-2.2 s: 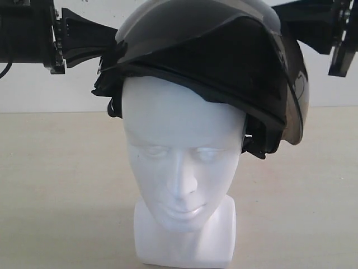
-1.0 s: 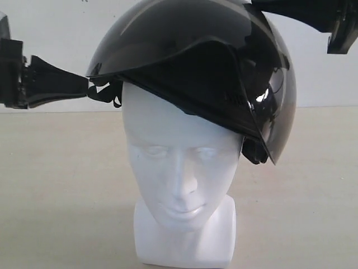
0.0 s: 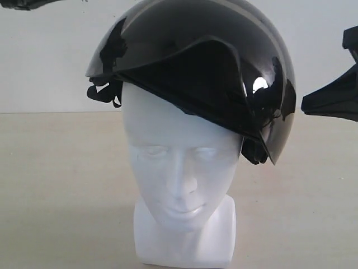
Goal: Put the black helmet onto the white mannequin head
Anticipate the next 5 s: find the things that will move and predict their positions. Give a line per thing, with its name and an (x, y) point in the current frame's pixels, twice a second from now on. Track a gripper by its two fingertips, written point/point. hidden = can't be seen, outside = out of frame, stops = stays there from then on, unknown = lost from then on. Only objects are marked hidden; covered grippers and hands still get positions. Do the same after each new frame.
black helmet with tinted visor: (197, 69) (197, 68) (197, 66) (200, 65) stops
robot's left gripper: outside (93, 27)/(94, 25) (91, 67)/(91, 66) (92, 93)/(92, 92) (84, 94)/(85, 93) (89, 111)/(89, 109) (90, 103)/(90, 102) (87, 95)/(89, 89) (65, 95)/(69, 78) (26, 26)/(27, 14) outside
robot's right gripper: (303, 104)/(303, 105) (277, 91)/(277, 91) (270, 28)/(271, 29) (267, 9)/(267, 9) outside outside outside outside outside outside (268, 0)/(268, 0)

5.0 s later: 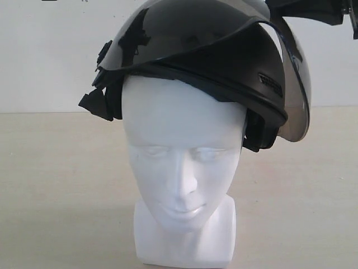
black helmet with tinted visor: (202, 65) (202, 66) (202, 66) (202, 69) (202, 73) (199, 81) (197, 88) (194, 95) (192, 99) stops
robot's left gripper: outside outside outside (109, 2)/(109, 1) (104, 1)/outside outside outside outside stops
robot's right gripper: (267, 3)/(267, 3) (255, 2)/(255, 3) (236, 13)/(236, 14) (219, 2)/(219, 2) (218, 4)/(219, 5) (191, 7)/(191, 7) (187, 9)/(187, 9) (165, 21)/(165, 22) outside (303, 48)/(304, 48) (278, 149)/(278, 149)

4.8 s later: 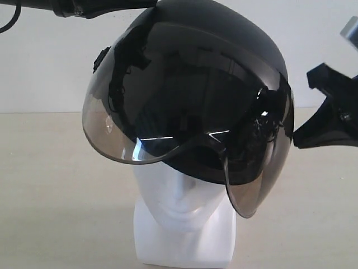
robot's left gripper: outside outside outside (88, 9)/(88, 7) (86, 24)/(86, 22) (84, 27)/(84, 25) (84, 39)/(85, 37) (74, 51)/(75, 50) (68, 91)/(68, 89) (75, 111)/(76, 110) (69, 120)/(71, 114)
robot's right gripper: (295, 138)/(295, 138) (258, 139)/(258, 139) (264, 118)/(264, 118) (267, 108)/(267, 108) (267, 107)/(267, 107) (270, 82)/(270, 82) (261, 31)/(261, 31) (255, 11)/(255, 11) outside stops

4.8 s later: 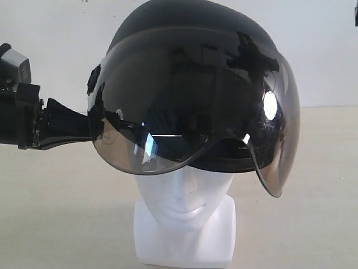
black helmet with tinted visor: (194, 93) (194, 93) (194, 93) (194, 93) (194, 93) (194, 93) (194, 93) (194, 93) (194, 93) (190, 91) (181, 90)
robot's left gripper: (79, 120)/(79, 119) (55, 126)/(61, 103) (55, 109)/(59, 85) (72, 90)/(74, 69) (73, 89)/(75, 77) (74, 97)/(74, 95) (76, 109)/(77, 107) (78, 130)/(78, 128) (14, 76)/(14, 74) outside (57, 26)/(57, 25)
robot's right gripper: outside outside outside outside outside outside outside outside (315, 89)/(315, 89) (261, 146)/(261, 146) (250, 117)/(250, 117)

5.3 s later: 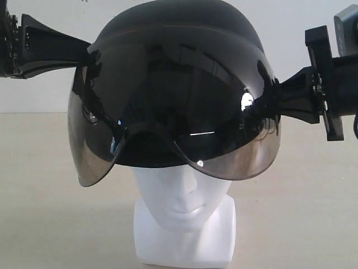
black helmet with tinted visor: (175, 91) (179, 91) (180, 91) (180, 91) (180, 92) (181, 93) (182, 97) (184, 108) (185, 109) stops
robot's left gripper: (62, 44)/(62, 43) (57, 7)/(57, 5) outside outside outside (109, 11)/(109, 9) (110, 19)/(110, 17) (114, 47)/(113, 45) (116, 72)/(116, 70) (118, 95)/(118, 94) (99, 87)/(99, 86)
robot's right gripper: (251, 106)/(251, 106) (296, 101)/(296, 101) outside outside (201, 6)/(202, 6) (197, 25)/(197, 25) (199, 39)/(199, 39) (197, 85)/(197, 85) (197, 123)/(197, 123) (207, 150)/(207, 150) (250, 104)/(250, 104)

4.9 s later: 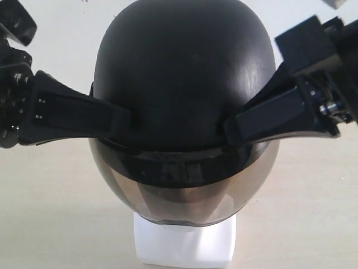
robot's left gripper: (105, 96)/(105, 95) (68, 50)/(69, 49) (61, 61)/(62, 60) (65, 65)/(65, 63) (56, 65)/(57, 64) (40, 44)/(40, 43) (14, 93)/(14, 93) outside outside outside outside
robot's right gripper: (231, 124)/(231, 124) (295, 72)/(295, 72) (282, 86)/(282, 86) (278, 88)/(279, 88) (287, 84)/(287, 84) (305, 94)/(305, 94) outside outside stops

